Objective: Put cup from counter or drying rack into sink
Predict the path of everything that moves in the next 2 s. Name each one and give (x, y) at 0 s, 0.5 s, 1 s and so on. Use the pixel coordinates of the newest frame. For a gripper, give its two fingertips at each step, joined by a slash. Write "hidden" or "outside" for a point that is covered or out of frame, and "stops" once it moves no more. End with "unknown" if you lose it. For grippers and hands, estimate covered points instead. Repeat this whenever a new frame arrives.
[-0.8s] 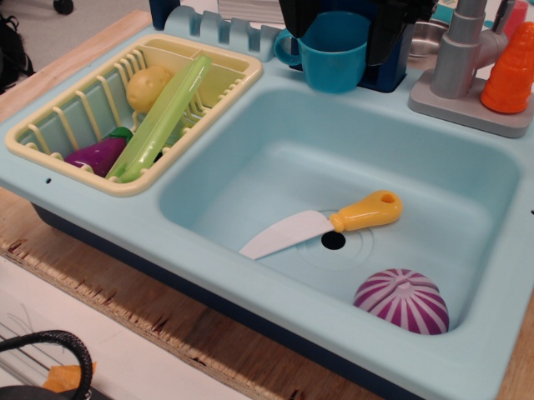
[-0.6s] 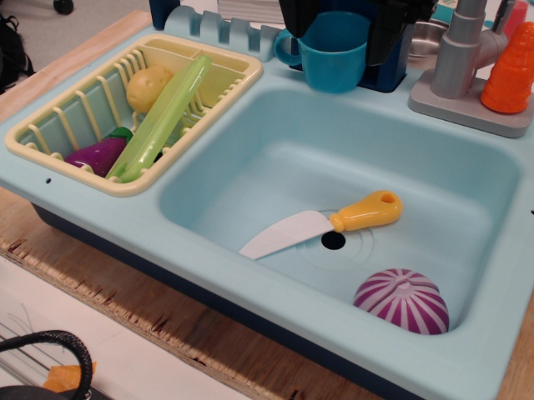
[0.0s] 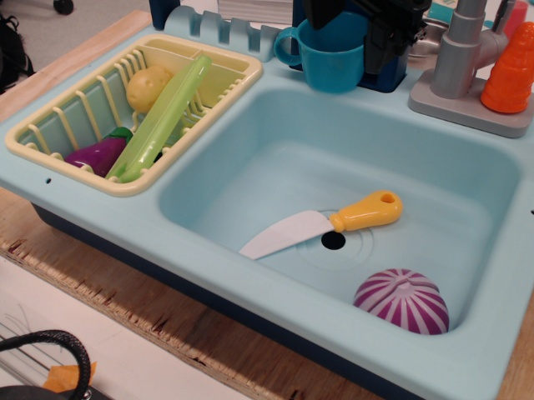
teal plastic cup: (330, 51) (329, 52) (325, 56) (320, 60) (315, 64)
black robot gripper: (317, 28)/(371, 73) (322, 43)/(368, 86) (328, 61)/(363, 92) (334, 80)/(358, 99) (340, 98)/(354, 105)

